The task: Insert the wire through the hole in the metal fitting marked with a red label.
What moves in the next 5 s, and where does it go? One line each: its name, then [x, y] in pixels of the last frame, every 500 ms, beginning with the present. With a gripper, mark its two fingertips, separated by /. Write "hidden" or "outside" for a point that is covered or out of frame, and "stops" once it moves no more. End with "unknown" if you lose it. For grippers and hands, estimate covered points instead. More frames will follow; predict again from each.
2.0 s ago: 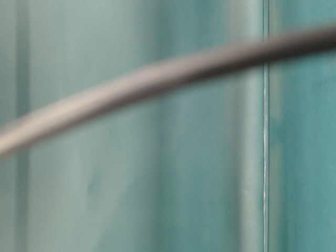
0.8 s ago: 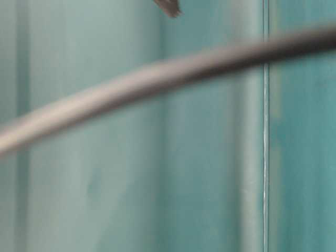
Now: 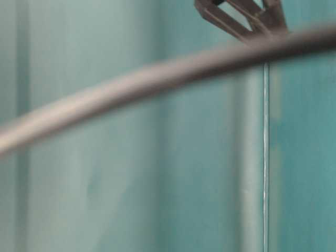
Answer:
right gripper: [264, 51]/[284, 38] [309, 57]/[332, 40] outside outside outside outside outside outside outside outside outside

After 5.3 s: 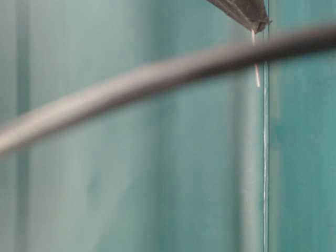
thin white wire: [256, 58] [270, 77] hidden hidden hidden hidden hidden hidden hidden hidden hidden
right gripper: [258, 31]/[266, 24] [276, 48]/[285, 41] outside outside outside outside outside outside outside outside outside

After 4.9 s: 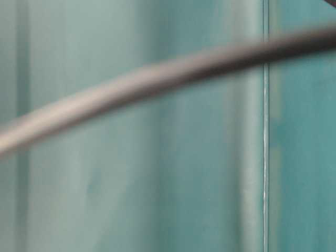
left gripper: outside [284, 247]/[291, 249] [286, 242]/[295, 246] [298, 233]/[307, 237] [312, 224]/[321, 229] [324, 222]/[330, 227] outside outside outside outside outside

